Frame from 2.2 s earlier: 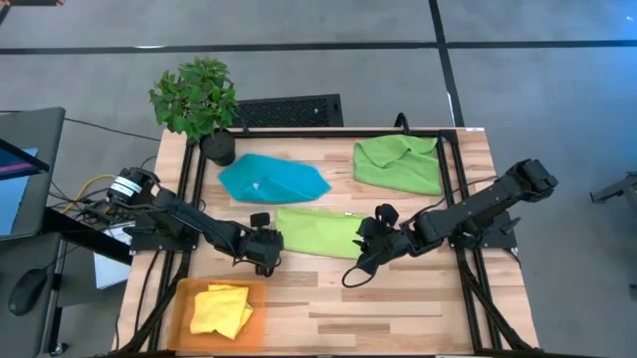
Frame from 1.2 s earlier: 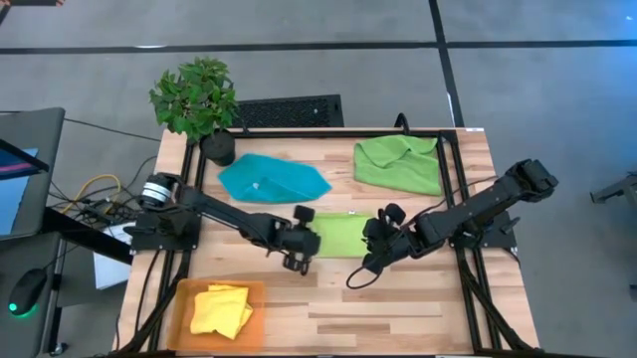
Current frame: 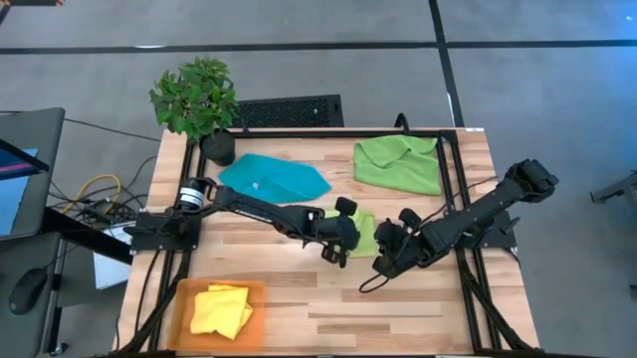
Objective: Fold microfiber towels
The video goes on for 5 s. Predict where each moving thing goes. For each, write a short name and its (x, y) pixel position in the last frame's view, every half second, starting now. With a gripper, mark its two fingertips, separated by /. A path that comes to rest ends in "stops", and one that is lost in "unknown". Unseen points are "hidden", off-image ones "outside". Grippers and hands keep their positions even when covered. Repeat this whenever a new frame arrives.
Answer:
lime green microfiber towel: (348, 235) (349, 235) (349, 235) (349, 235) (349, 235) (349, 235) (350, 235) (352, 234) (354, 234) (353, 234) (334, 243)
robot's left gripper: (356, 230)/(356, 230) (359, 231)/(359, 232) (360, 227)/(358, 236) (320, 220)/(322, 228) (310, 233)/(314, 238) (317, 230)/(321, 235) (325, 235)/(329, 239) (332, 238)/(335, 242) (332, 231)/(336, 235) (333, 234)/(333, 234) (317, 243)/(317, 243)

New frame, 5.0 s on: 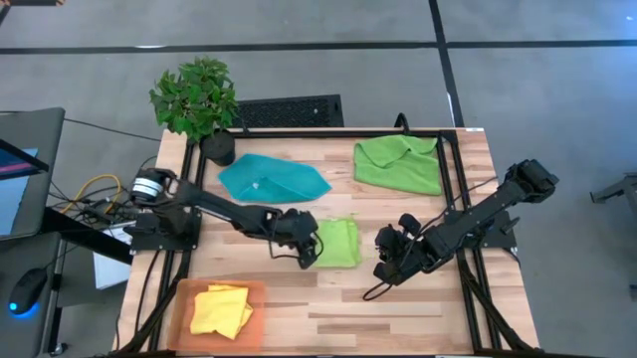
lime green microfiber towel: (334, 243) (303, 258) (280, 281) (259, 300) (243, 304) (225, 310) stops
robot's left gripper: (317, 243)/(317, 243) (292, 257)/(292, 257) (267, 281)/(267, 281) (243, 304)/(243, 304) (217, 306)/(217, 306) (198, 311)/(198, 311) (200, 306)/(202, 308) (202, 297)/(209, 305) (216, 253)/(223, 261) (229, 232)/(238, 239) (235, 219)/(243, 225)
robot's right gripper: (376, 248)/(380, 241) (376, 247)/(380, 239) (375, 246)/(379, 238) (365, 255)/(368, 246) (357, 261)/(359, 253) (357, 262)/(359, 253) (357, 262)/(359, 253) (356, 260)/(358, 251) (345, 225)/(347, 216) (343, 192)/(343, 184) (329, 193)/(328, 186)

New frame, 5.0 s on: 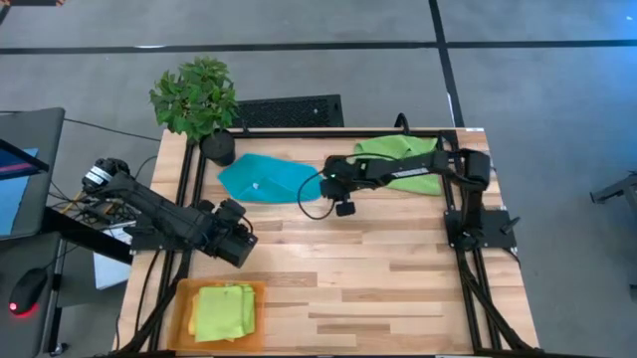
robot's left gripper: (235, 219)/(243, 225) (236, 216)/(245, 222) (236, 215)/(245, 221) (238, 215)/(247, 221) (239, 215)/(247, 221) (240, 215)/(249, 221) (241, 216)/(250, 223) (266, 201)/(273, 208) (271, 182)/(276, 189) (275, 177)/(280, 184) (274, 175)/(279, 183)
robot's right gripper: (329, 193)/(328, 186) (327, 191)/(325, 184) (328, 192)/(326, 185) (330, 194)/(328, 187) (328, 192)/(327, 185) (329, 194)/(328, 187) (332, 193)/(332, 192) (334, 200)/(334, 200) stops

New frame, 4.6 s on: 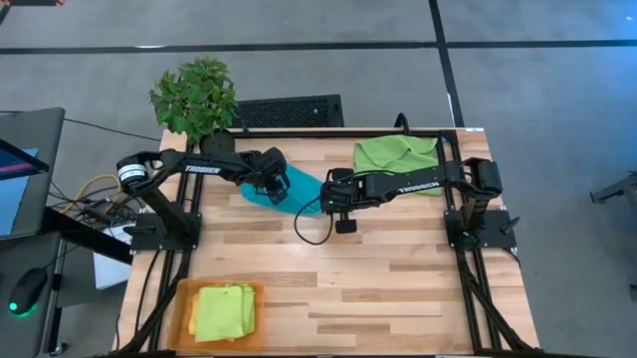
teal microfiber towel: (280, 185) (280, 185) (283, 185) (288, 186) (293, 186) (297, 181) (301, 176) (305, 176) (308, 198) (310, 207) (310, 201)
robot's left gripper: (275, 176)/(280, 183) (275, 175)/(280, 182) (278, 179)/(282, 185) (274, 184)/(274, 184) (267, 216)/(267, 216) (258, 166)/(258, 166) (256, 132)/(256, 132) (260, 189)/(260, 189) (258, 233)/(258, 233) (263, 240)/(263, 240) (262, 208)/(262, 208)
robot's right gripper: (334, 203)/(333, 202) (334, 202)/(334, 202) (334, 202)/(334, 202) (344, 192)/(344, 192) (351, 192)/(351, 191) (351, 156)/(351, 156) (358, 125)/(358, 124) (361, 182)/(361, 182) (358, 229)/(358, 228) (358, 223)/(358, 223) (353, 193)/(353, 192)

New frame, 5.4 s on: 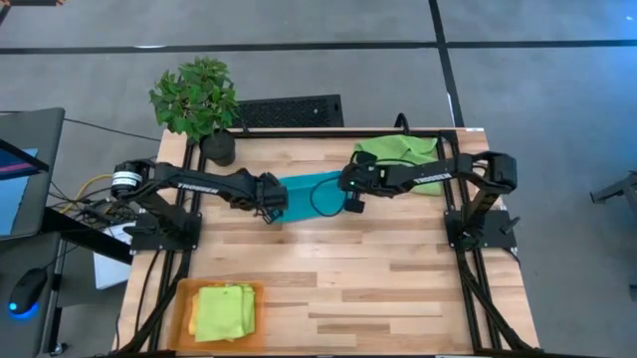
teal microfiber towel: (310, 197) (310, 194) (311, 193) (311, 192) (312, 191) (313, 191) (312, 191) (316, 191) (322, 188) (329, 186) (335, 187)
robot's left gripper: (260, 195)/(260, 195) (266, 188)/(266, 188) (265, 188)/(269, 195) (265, 202)/(268, 210) (277, 210)/(279, 220) (274, 206)/(276, 215) (273, 208)/(275, 217) (284, 207)/(284, 207) (302, 190)/(302, 190) (317, 181)/(317, 181) (335, 179)/(335, 179)
robot's right gripper: (349, 179)/(349, 179) (352, 169)/(352, 167) (351, 171)/(353, 163) (349, 178)/(351, 167) (349, 191)/(351, 180) (350, 191)/(352, 181) (350, 191)/(352, 181) (355, 188)/(357, 178) (359, 186)/(362, 176) stops

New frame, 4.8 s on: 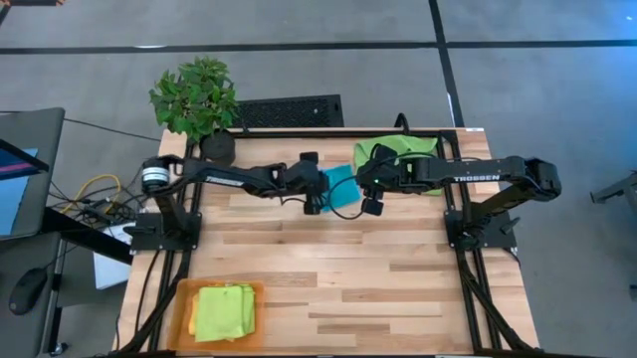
robot's left gripper: (329, 181)/(329, 182) (340, 169)/(340, 169) (341, 171)/(341, 171) (343, 164)/(343, 164) (345, 169)/(345, 169) (345, 167)/(346, 172) (343, 163)/(345, 173) (336, 158)/(339, 169) (313, 180)/(314, 189) (319, 198)/(316, 208) (320, 199)/(318, 208)

